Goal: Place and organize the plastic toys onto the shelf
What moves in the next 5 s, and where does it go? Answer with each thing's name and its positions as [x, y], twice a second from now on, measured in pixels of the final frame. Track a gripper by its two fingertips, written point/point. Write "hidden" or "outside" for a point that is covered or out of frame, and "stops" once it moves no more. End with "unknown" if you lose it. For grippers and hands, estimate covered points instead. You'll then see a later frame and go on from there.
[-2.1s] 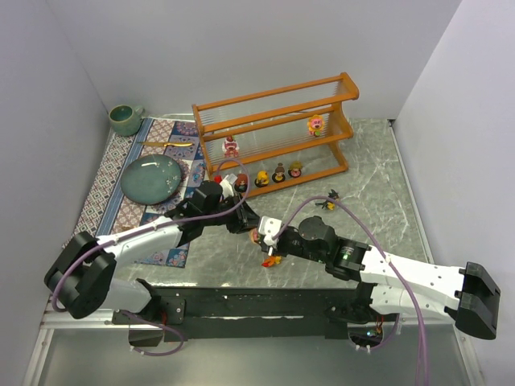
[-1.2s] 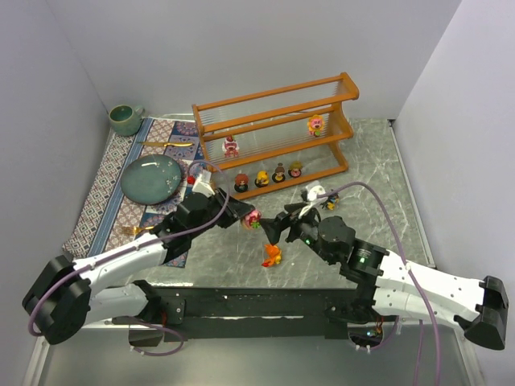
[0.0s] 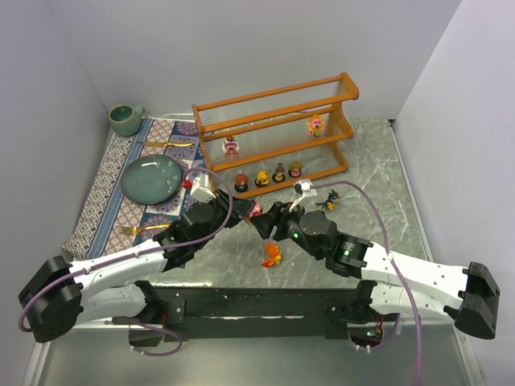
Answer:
round pink strawberry toy: [254, 213] [254, 213] [257, 212] [268, 189] hidden hidden hidden hidden hidden hidden hidden
robot's left gripper: [250, 202]/[253, 201] [250, 203]/[253, 201] [243, 201]/[254, 196] [220, 187]/[242, 180] [175, 172]/[201, 166] [147, 177]/[175, 168] stops
robot's right gripper: [251, 218]/[266, 215] [253, 218]/[262, 217] [256, 217]/[265, 215] [272, 195]/[280, 192] [273, 161]/[281, 155] [267, 145]/[274, 139] [270, 144]/[277, 137] [271, 144]/[278, 137] [272, 144]/[278, 137] stops

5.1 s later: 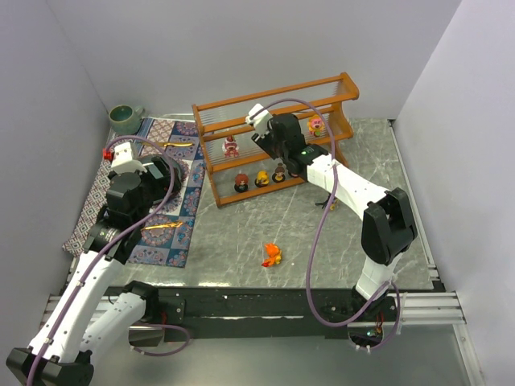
orange dragon toy: [272, 255] [272, 255] [272, 255] [272, 255] [272, 255] [272, 255] [267, 256] [260, 254] [261, 243] [266, 240] [272, 236]
robot's left gripper: [147, 177]/[175, 169] [147, 177]/[175, 169] [157, 176]/[183, 171] [218, 214]/[245, 215] [259, 229]/[286, 237] [265, 244]/[280, 249] [271, 251]/[276, 253] [260, 248]/[263, 249] [254, 241]/[256, 242] [263, 235]/[265, 237] [270, 236]/[271, 238]
robot's right gripper: [270, 143]/[280, 133] [270, 149]/[292, 133] [285, 210]/[306, 201] [301, 217]/[326, 219] [309, 224]/[331, 230] [310, 221]/[331, 227] [309, 222]/[330, 227] [302, 223]/[322, 226] [289, 227]/[304, 225] [279, 232]/[288, 233] [274, 233]/[280, 235]

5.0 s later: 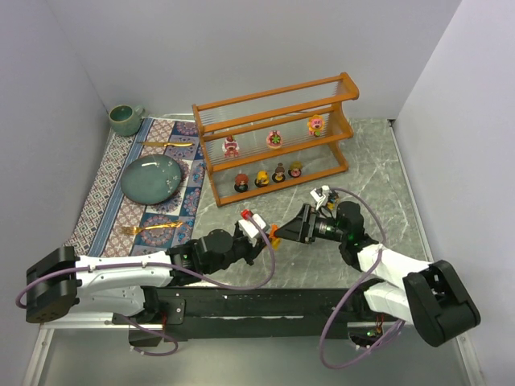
orange dragon toy: [272, 236] [273, 236] [277, 222] [280, 213] [286, 177] [295, 123] [294, 91] stops
robot's left gripper: [270, 236]/[271, 238] [271, 236]/[272, 238] [253, 225]/[275, 243] [233, 197]/[257, 202] [210, 185]/[236, 183] [167, 173]/[194, 167] [152, 175]/[179, 167] [154, 176]/[181, 169] stops
robot's right gripper: [274, 232]/[281, 235] [274, 232]/[277, 232] [278, 220]/[284, 216] [278, 213]/[287, 208] [282, 187]/[293, 181] [292, 127]/[304, 121] [289, 92]/[300, 85] stops

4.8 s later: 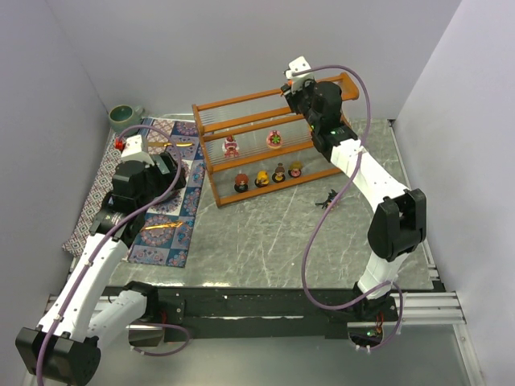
orange dragon toy: [294, 88] [295, 90] [296, 90] [298, 92] hidden hidden hidden [304, 89] [303, 89] stops
robot's right gripper: [289, 90]/[300, 83] [291, 94]/[301, 87] [291, 95]/[302, 88] [294, 95]/[305, 88] [303, 92]/[316, 89] [301, 84]/[314, 83] [296, 87]/[309, 86] [297, 88]/[309, 87] [296, 90]/[307, 89] [294, 90]/[305, 90] [291, 91]/[304, 90]

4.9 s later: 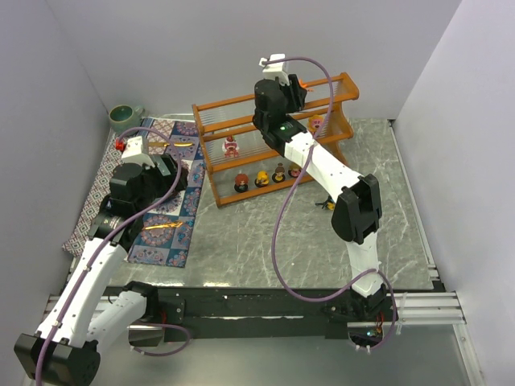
black and yellow dragon toy: [329, 201] [329, 201] [329, 201] [329, 201] [329, 201] [329, 201] [329, 201] [329, 201] [328, 202] [313, 208] [306, 209]
robot's left gripper: [159, 176]/[186, 170] [159, 176]/[186, 170] [159, 176]/[186, 170] [159, 176]/[185, 170] [153, 174]/[180, 169] [148, 178]/[176, 174] [155, 179]/[182, 176] stops
robot's right gripper: [292, 91]/[304, 90] [290, 91]/[305, 90] [285, 91]/[307, 90] [280, 88]/[310, 86] [309, 98]/[344, 102] [333, 178]/[360, 185] [345, 192]/[363, 204] [333, 184]/[349, 193] [320, 187]/[337, 192] [306, 195]/[323, 199] [291, 207]/[309, 209]

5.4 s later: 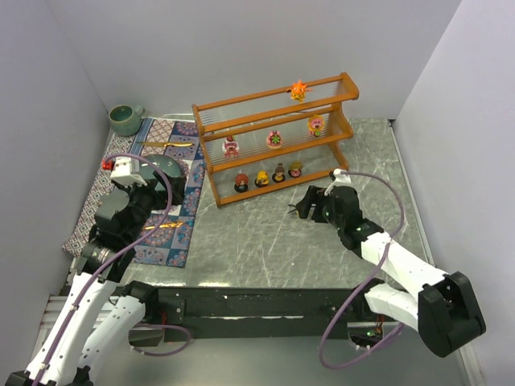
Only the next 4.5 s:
black and yellow dragon toy: [300, 209] [298, 210] [296, 211] [296, 211] [296, 211] hidden hidden hidden hidden [282, 206]
robot's left gripper: [157, 179]/[184, 177] [157, 179]/[184, 177] [157, 179]/[184, 177] [172, 183]/[197, 182] [243, 199]/[270, 203] [284, 209]/[308, 212] [292, 206]/[310, 207] [288, 207]/[305, 208] [294, 206]/[304, 207] [284, 209]/[294, 210]
robot's right gripper: [297, 205]/[316, 207] [291, 211]/[310, 211] [276, 217]/[295, 215] [292, 208]/[313, 208] [329, 195]/[350, 203] [333, 204]/[354, 215] stops

